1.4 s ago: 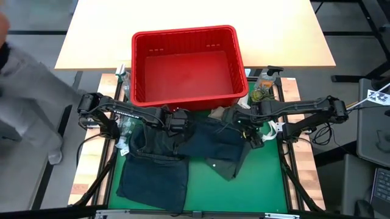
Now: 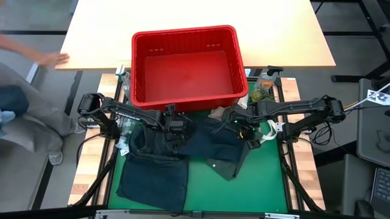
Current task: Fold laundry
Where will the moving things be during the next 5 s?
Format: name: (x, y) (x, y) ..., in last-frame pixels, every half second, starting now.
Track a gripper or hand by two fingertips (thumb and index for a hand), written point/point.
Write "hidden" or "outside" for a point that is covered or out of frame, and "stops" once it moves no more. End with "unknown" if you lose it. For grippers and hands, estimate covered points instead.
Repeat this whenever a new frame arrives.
left gripper: (174, 152)/(177, 152) (174, 151)/(177, 151) (175, 150)/(177, 150) (175, 150)/(177, 150) (174, 151)/(179, 149) (173, 153)/(181, 149) (172, 159)/(181, 153) (173, 163)/(183, 156) (175, 166)/(183, 159) (177, 167)/(182, 162) (171, 175)/(177, 172)
right gripper: (222, 123)/(225, 121) (223, 122)/(226, 120) (224, 121)/(227, 119) (224, 120)/(227, 117) (231, 122)/(234, 117) (239, 123)/(241, 116) (242, 129)/(244, 121) (242, 137)/(244, 128) (240, 140)/(242, 133) (237, 142)/(238, 138) (240, 144)/(241, 142)
human hand: (60, 53)/(69, 56) outside outside outside outside outside outside outside outside (37, 94)/(39, 100) (28, 152)/(30, 160)

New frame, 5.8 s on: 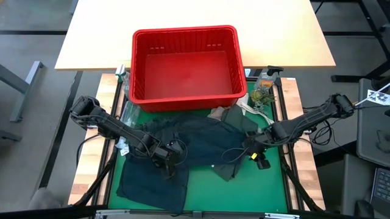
left gripper: (167, 179)/(174, 176) (165, 163)/(173, 160) (169, 146)/(178, 143) (170, 144)/(178, 140) (172, 142)/(176, 139) (169, 133)/(172, 131) (167, 121)/(170, 119) (166, 122)/(171, 120) (166, 129)/(172, 126) (167, 137)/(174, 134) (168, 145)/(175, 141)
right gripper: (242, 145)/(244, 141) (243, 145)/(245, 137) (242, 144)/(244, 136) (241, 143)/(243, 136) (238, 141)/(240, 135) (230, 138)/(231, 134) (229, 131)/(231, 128) (231, 130)/(232, 126) (236, 130)/(237, 125) (241, 131)/(242, 124) (247, 131)/(248, 124)

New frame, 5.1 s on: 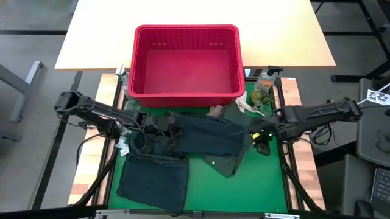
left gripper: (168, 147)/(175, 143) (168, 148)/(175, 144) (168, 148)/(175, 145) (168, 148)/(175, 145) (168, 149)/(175, 145) (169, 150)/(177, 147) (173, 154)/(181, 150) (174, 155)/(182, 152) stops
right gripper: (248, 131)/(249, 123) (251, 137)/(251, 130) (245, 139)/(245, 130) (238, 142)/(238, 134) (238, 142)/(237, 138) (241, 143)/(239, 139) (243, 145)/(241, 141) (243, 147)/(241, 143) stops

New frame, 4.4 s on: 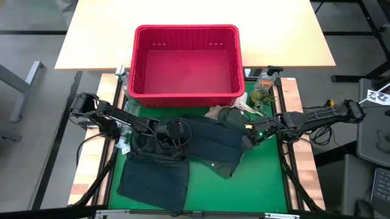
dark blue jeans: (186, 139) (186, 139) (187, 139) (191, 139) (194, 139) (196, 139) (193, 139) (189, 139) (180, 139) (172, 138) (168, 138)
left gripper: (174, 158)/(182, 153) (174, 158)/(182, 153) (176, 158)/(184, 154) (183, 160)/(190, 155) (190, 161)/(197, 157) (193, 162)/(200, 158) (190, 161)/(198, 158) (182, 160)/(190, 157) (167, 159)/(176, 156) (151, 158)/(160, 155) (134, 156)/(143, 154)
right gripper: (243, 149)/(241, 145) (241, 148)/(239, 144) (241, 147)/(239, 143) (247, 144)/(246, 140) (254, 141)/(252, 138) (253, 139)/(251, 136) (241, 137)/(240, 134) (226, 136)/(225, 134) (203, 137)/(202, 134) (179, 137)/(178, 134) (154, 134)/(154, 131)

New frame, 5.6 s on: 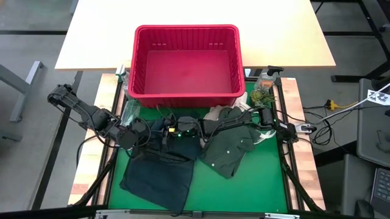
left gripper: (132, 159)/(141, 158) (135, 160)/(144, 158) (140, 162)/(149, 158) (143, 161)/(151, 156) (144, 160)/(152, 155) (143, 156)/(151, 152) (141, 151)/(149, 149) (140, 149)/(148, 147) (146, 154)/(154, 150) (150, 158)/(158, 154) (151, 161)/(159, 156)
right gripper: (151, 133)/(151, 130) (151, 133)/(151, 128) (150, 132)/(151, 125) (153, 131)/(153, 124) (159, 129)/(157, 123) (169, 133)/(167, 126) (181, 141)/(181, 133) (185, 143)/(185, 136) (181, 138)/(181, 131) (191, 135)/(192, 128) (210, 135)/(210, 128)

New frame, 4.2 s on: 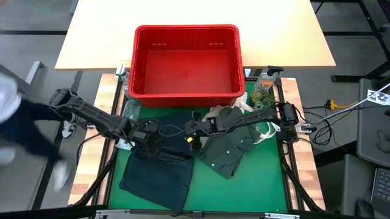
left gripper: (150, 157)/(158, 153) (151, 159)/(159, 155) (152, 162)/(160, 156) (153, 163)/(161, 158) stops
right gripper: (180, 135)/(180, 128) (199, 135)/(199, 128) (217, 136)/(218, 128) (237, 136)/(239, 129) (249, 135)/(253, 130) (249, 131)/(252, 129) (249, 128)/(251, 126) (249, 125)/(251, 123) (251, 120)/(253, 119) (259, 120)/(261, 118) (258, 125)/(263, 120)

